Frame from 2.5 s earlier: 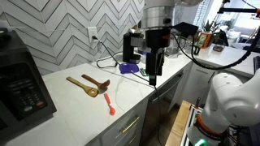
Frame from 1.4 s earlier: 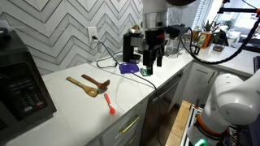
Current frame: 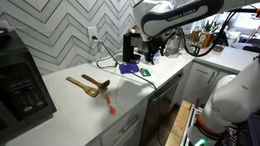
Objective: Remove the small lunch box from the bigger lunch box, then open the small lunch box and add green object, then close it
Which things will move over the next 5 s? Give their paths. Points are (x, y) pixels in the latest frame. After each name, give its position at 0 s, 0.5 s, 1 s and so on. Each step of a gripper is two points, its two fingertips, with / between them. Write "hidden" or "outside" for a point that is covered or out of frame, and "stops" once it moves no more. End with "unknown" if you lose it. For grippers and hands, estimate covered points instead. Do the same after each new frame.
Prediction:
gripper: (162, 56)/(153, 64) (156, 53)/(148, 60) (154, 53)/(146, 59) (153, 51)/(146, 57) (150, 50)/(143, 56) (149, 52)/(143, 58) (150, 51)/(143, 57) (151, 51)/(145, 57) (152, 52)/(146, 58) (152, 54)/(147, 59) (151, 56)/(149, 59)

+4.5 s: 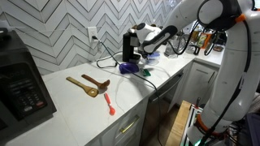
translucent blue lid: (153, 55) (153, 54) (154, 54) (154, 54) (155, 54) (156, 51) (157, 50) (158, 47) (159, 45) (165, 41) (176, 43)
small clear lunch box: (152, 59) (152, 59) (153, 59) (153, 58) (153, 58) (153, 57) (153, 56) (154, 53) (154, 51) (159, 48) (170, 51)
gripper: (152, 54)/(147, 59) (151, 56)/(149, 59) (151, 56)/(149, 58) (151, 56)/(150, 57) (151, 54)/(150, 56) (153, 52)/(152, 53) (153, 50)/(152, 51) (154, 48)/(153, 49) (154, 45)/(153, 47) (158, 41)/(157, 43) (169, 44)/(168, 46)

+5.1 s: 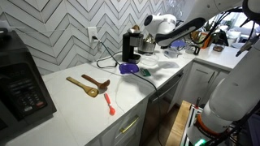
translucent blue lid: (178, 43) (181, 49) (178, 53) (174, 55) (171, 58) (169, 59) (168, 59) (168, 59) (168, 59) (168, 58) (167, 57)
small clear lunch box: (172, 52) (176, 57) (174, 60) (170, 62) (168, 63) (167, 63) stops
gripper: (170, 45)/(169, 47) (175, 52)/(174, 54) (171, 55)/(170, 56) (167, 58)/(166, 60) (164, 59)/(163, 61) (163, 56)/(159, 63) (166, 54)/(160, 61) (164, 55)/(157, 60) (163, 56)/(156, 59) (161, 57)/(158, 58) (160, 56)/(159, 56)

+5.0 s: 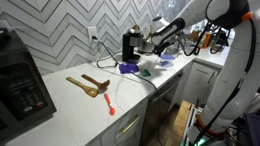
translucent blue lid: (167, 57) (165, 53) (162, 49) (160, 54) (161, 62) (159, 67) (158, 68) stops
gripper: (160, 56)/(159, 56) (160, 51)/(159, 52) (155, 48)/(154, 48) (154, 53)/(153, 54) (156, 61)/(156, 62) (153, 66)/(152, 67) (153, 67)/(151, 69) (151, 66)/(145, 70) (148, 67)/(141, 70) (145, 70)/(140, 72) (143, 71)/(142, 71)

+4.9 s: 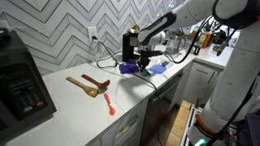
green packet: (145, 73) (147, 69) (150, 63) (158, 56) (163, 57) (168, 57) (168, 59) (167, 62) stops
gripper: (144, 71)/(141, 72) (144, 67)/(144, 67) (148, 58)/(148, 58) (159, 52)/(159, 52) (165, 50)/(165, 50) (169, 51)/(169, 51) (168, 55)/(168, 55) (167, 57)/(165, 57) (170, 55)/(163, 54) (170, 51)/(161, 51) (163, 54)/(153, 55)

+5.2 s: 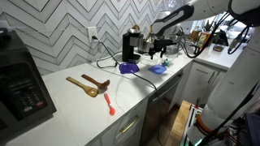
translucent blue lid: (157, 69) (157, 69) (157, 69) (157, 69) (156, 69) (158, 66) (161, 61) (164, 57) (168, 55) (171, 54) (169, 55)
gripper: (161, 57)/(152, 59) (159, 66)/(153, 70) (156, 67)/(152, 72) (154, 70)/(152, 73) (152, 72)/(152, 72) (153, 70)/(153, 71) (157, 65)/(157, 65) (160, 58)/(160, 59) (166, 55)/(166, 56) (167, 56)/(166, 57) (164, 57)/(164, 57)

